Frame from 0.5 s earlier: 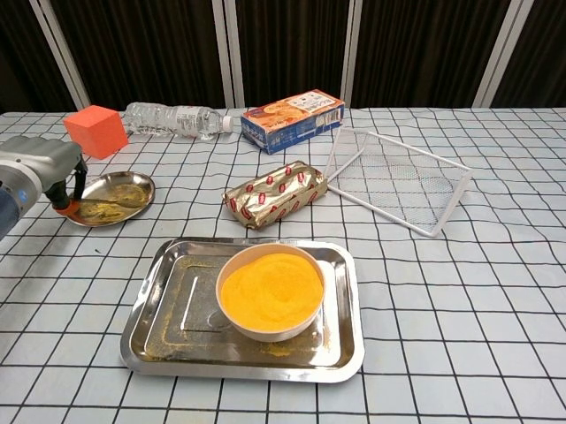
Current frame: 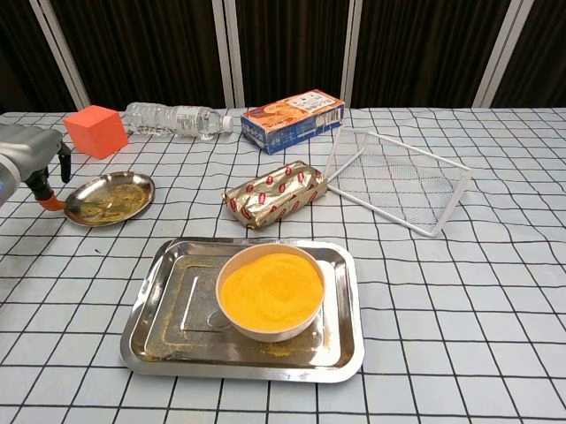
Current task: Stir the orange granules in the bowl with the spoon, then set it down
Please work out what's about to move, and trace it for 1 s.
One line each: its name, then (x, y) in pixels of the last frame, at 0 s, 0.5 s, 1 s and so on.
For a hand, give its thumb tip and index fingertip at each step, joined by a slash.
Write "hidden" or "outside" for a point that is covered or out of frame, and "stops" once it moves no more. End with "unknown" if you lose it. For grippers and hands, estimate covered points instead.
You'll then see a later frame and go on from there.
robot hand: (62, 207)/(65, 181) (51, 204)/(63, 142) outside

